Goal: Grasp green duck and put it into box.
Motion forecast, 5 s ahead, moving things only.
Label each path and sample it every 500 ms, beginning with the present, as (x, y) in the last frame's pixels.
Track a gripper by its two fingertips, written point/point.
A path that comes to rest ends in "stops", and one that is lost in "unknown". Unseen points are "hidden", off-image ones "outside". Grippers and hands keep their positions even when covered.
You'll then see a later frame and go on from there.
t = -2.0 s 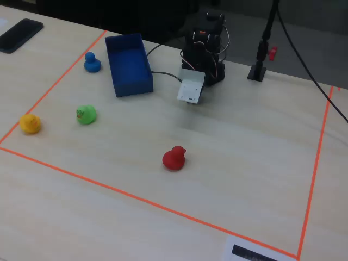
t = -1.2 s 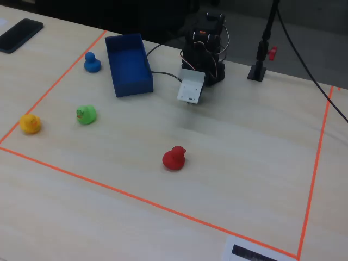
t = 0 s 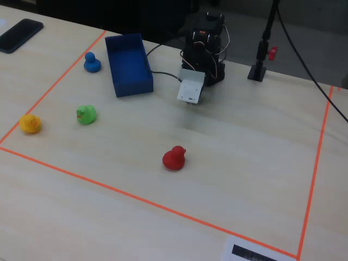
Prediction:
green rubber duck: (86, 115) (86, 115) (86, 115) (86, 115) (86, 115) (86, 115) (86, 115) (85, 114) (85, 114) (81, 111) (76, 101)
gripper: (190, 104)/(190, 104) (190, 104)/(190, 104) (190, 104)/(190, 104) (190, 104)/(190, 104) (188, 105)/(190, 105) (145, 97)/(153, 100) (75, 85)/(84, 97) (74, 98)/(82, 111) (81, 111)/(90, 124) (79, 115)/(85, 124) (76, 110)/(78, 112)

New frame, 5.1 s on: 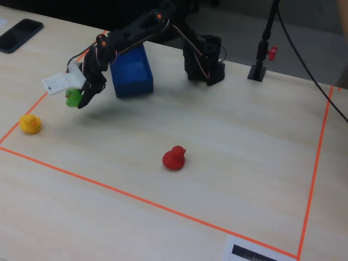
green rubber duck: (75, 97) (97, 48) (116, 33) (123, 44) (126, 46) (130, 61) (131, 70) stops
gripper: (75, 104)/(76, 106) (93, 49)/(93, 52) (121, 41)/(121, 43) (123, 51)/(123, 53) (126, 53)/(126, 55) (131, 49)/(131, 61) (117, 47)/(117, 53) (147, 58)/(147, 58) (181, 104)/(181, 104) (190, 104)/(190, 104) (190, 104)/(190, 104)

